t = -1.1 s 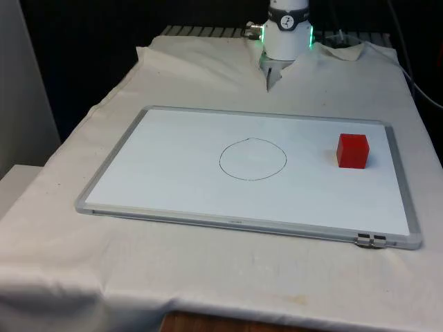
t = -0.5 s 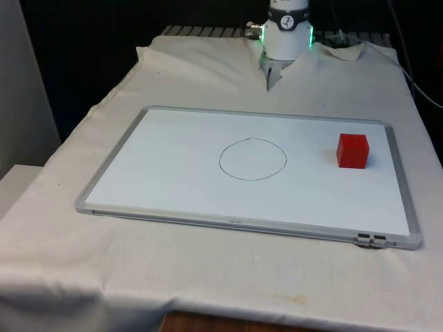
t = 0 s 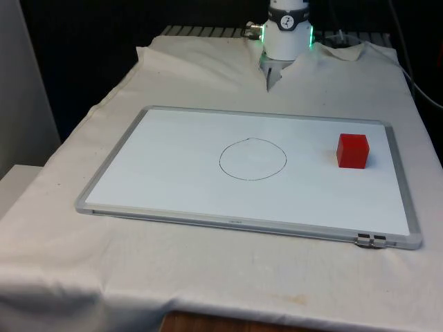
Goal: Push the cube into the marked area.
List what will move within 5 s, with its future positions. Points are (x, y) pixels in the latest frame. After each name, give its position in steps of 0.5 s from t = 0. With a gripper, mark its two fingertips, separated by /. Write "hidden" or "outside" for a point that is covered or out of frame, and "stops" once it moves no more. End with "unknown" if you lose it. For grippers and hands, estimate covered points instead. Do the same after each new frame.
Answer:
black gripper: outside outside (362, 23)/(365, 23) (381, 42)/(385, 42) (395, 67)/(399, 67) (410, 92)/(414, 91) (425, 116)/(429, 115) (421, 138)/(426, 137) (407, 146)/(411, 145) (392, 154)/(397, 154) (375, 155)/(379, 154)

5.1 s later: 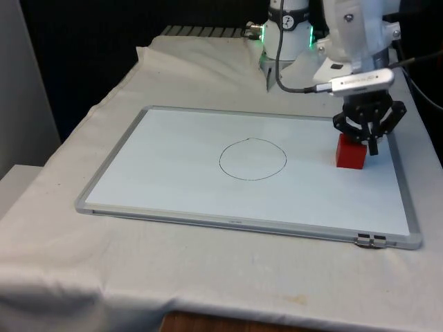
red cube: (352, 151) (343, 149) (336, 150) (323, 152) (306, 152) (290, 153) (275, 155) (263, 155) (256, 155) stops
black gripper: (372, 155)/(376, 154) (361, 149)/(365, 148) (353, 149)/(357, 148) (341, 153)/(346, 153) (322, 153)/(326, 153) (305, 154)/(309, 154) (289, 156)/(293, 156) (278, 155)/(282, 156) (275, 147)/(279, 148) (277, 125)/(281, 126) (271, 111)/(276, 112)

